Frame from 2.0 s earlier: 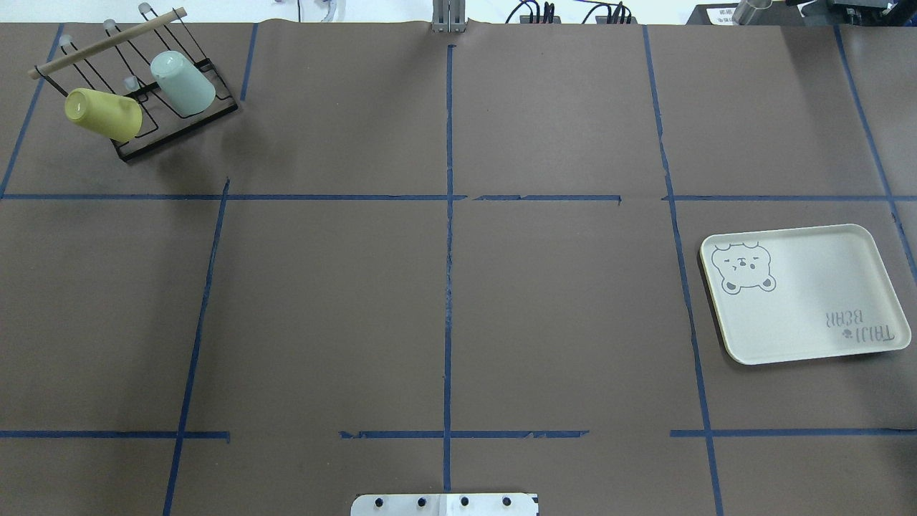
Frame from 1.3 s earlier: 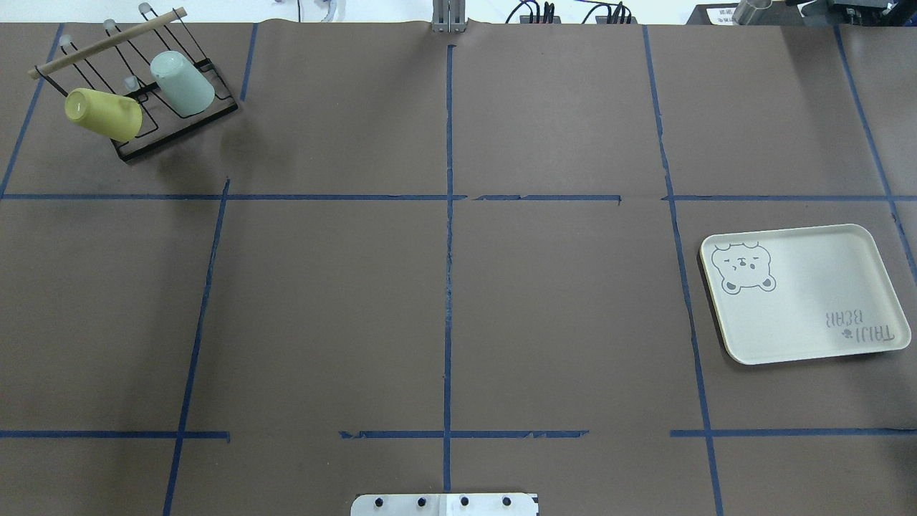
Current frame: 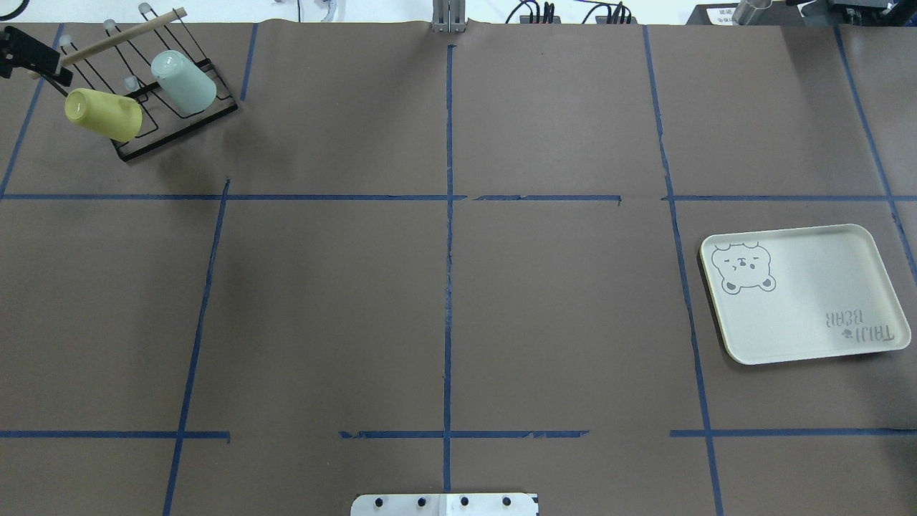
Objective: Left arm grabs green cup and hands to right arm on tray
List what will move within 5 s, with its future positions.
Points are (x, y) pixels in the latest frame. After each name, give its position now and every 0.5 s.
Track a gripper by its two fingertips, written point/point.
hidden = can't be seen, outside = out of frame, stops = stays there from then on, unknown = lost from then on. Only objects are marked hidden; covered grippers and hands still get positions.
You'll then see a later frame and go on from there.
pale green cup: (182, 82) (182, 82) (182, 82) (182, 82) (182, 83) (179, 76) (174, 60) (167, 39) (193, 44) (251, 88) (322, 148)
robot's left gripper: (4, 74)/(60, 82) (92, 52)/(149, 61) (125, 51)/(180, 59) (149, 72)/(201, 78) (148, 76)/(200, 82) (146, 74)/(194, 78) (146, 56)/(183, 58) (133, 28)/(171, 26) (170, 45)/(203, 27) (220, 84)/(248, 59) (300, 161)/(325, 131)
robot's right gripper: outside outside outside outside outside outside outside outside outside (843, 201)/(887, 211) (684, 194)/(717, 218)

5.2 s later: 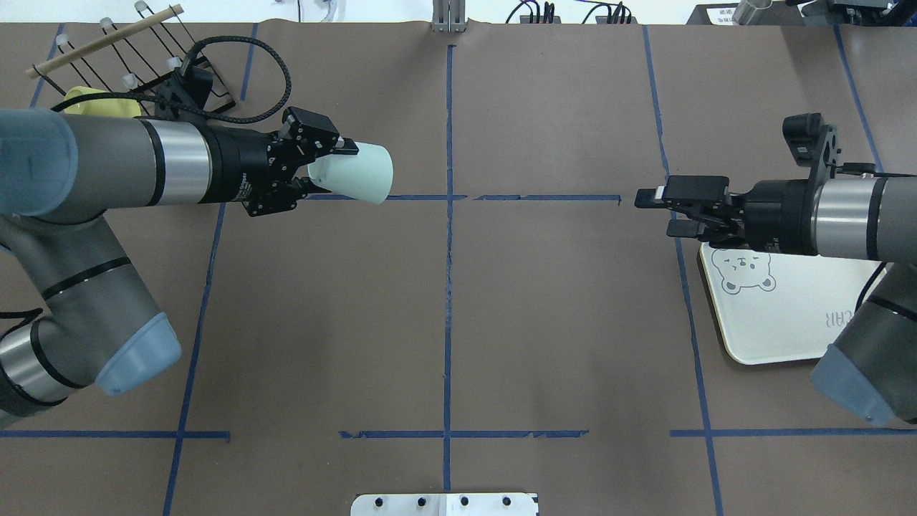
pale green cup: (351, 171) (388, 188) (415, 215) (441, 264) (447, 288) (452, 307) stops
robot's left gripper: (329, 182)/(351, 148) (381, 207)/(394, 166) (409, 247)/(417, 204) (426, 277)/(434, 235) (432, 300)/(441, 259) (437, 319)/(448, 279) stops
robot's right gripper: (636, 200)/(664, 227) (589, 234)/(596, 265) (562, 262)/(555, 292) (525, 257)/(515, 290) (507, 251)/(499, 285) (503, 252)/(497, 286) (486, 252)/(484, 287) (462, 254)/(465, 289) (446, 268)/(450, 293) (441, 277)/(444, 290) (444, 279)/(446, 292)

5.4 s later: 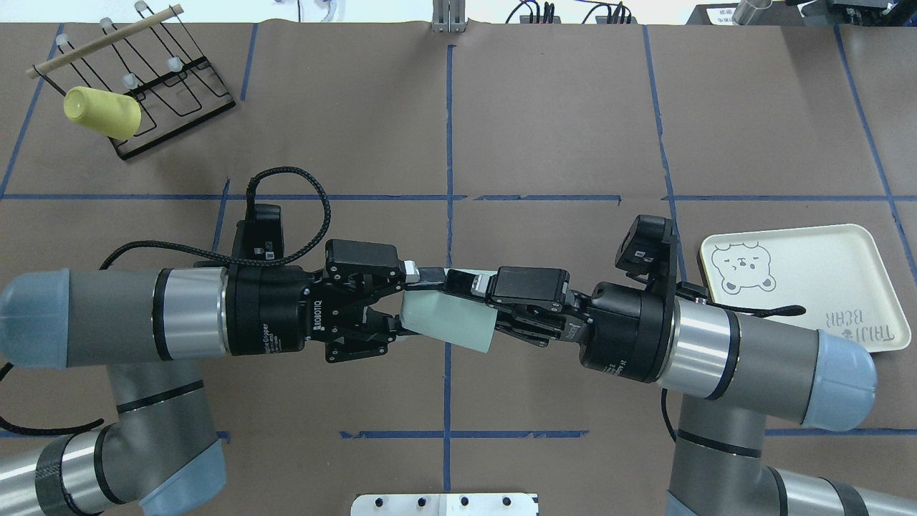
pale green cup: (450, 307) (449, 307) (449, 306) (449, 304) (452, 303) (482, 286) (544, 245) (616, 226) (714, 214) (820, 205) (857, 223)
robot's left gripper: (436, 319)/(447, 279) (435, 320)/(445, 279) (434, 320)/(444, 279) (423, 323)/(437, 266) (401, 262)/(412, 203) (341, 181)/(361, 131) (240, 159)/(281, 129) (98, 171)/(148, 165) outside outside outside
robot's right gripper: (446, 281)/(448, 293) (447, 281)/(449, 293) (447, 285)/(448, 289) (447, 286)/(448, 288) (451, 287)/(451, 289) (476, 274)/(477, 275) (534, 225)/(535, 226) (618, 212)/(620, 213) (709, 212)/(711, 212) (792, 211)/(794, 211) (832, 233)/(834, 233)

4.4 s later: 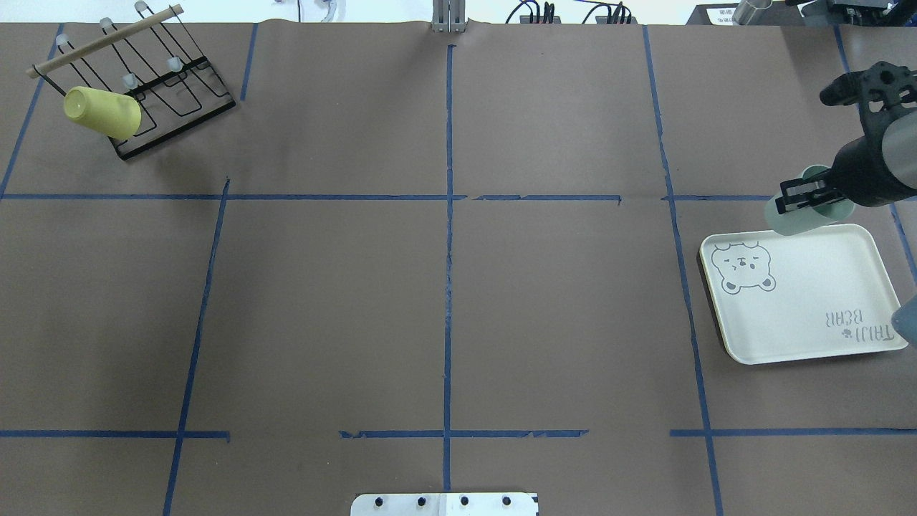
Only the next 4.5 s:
pale green cup: (810, 204) (849, 214) (868, 241) (856, 254) (845, 266) (834, 278) stops
robot's right gripper: (772, 209)/(775, 209) (824, 227)/(826, 226) (839, 242)/(841, 242) (819, 266)/(821, 266) (802, 287)/(807, 286) (795, 288)/(830, 283) (894, 258)/outside outside outside outside

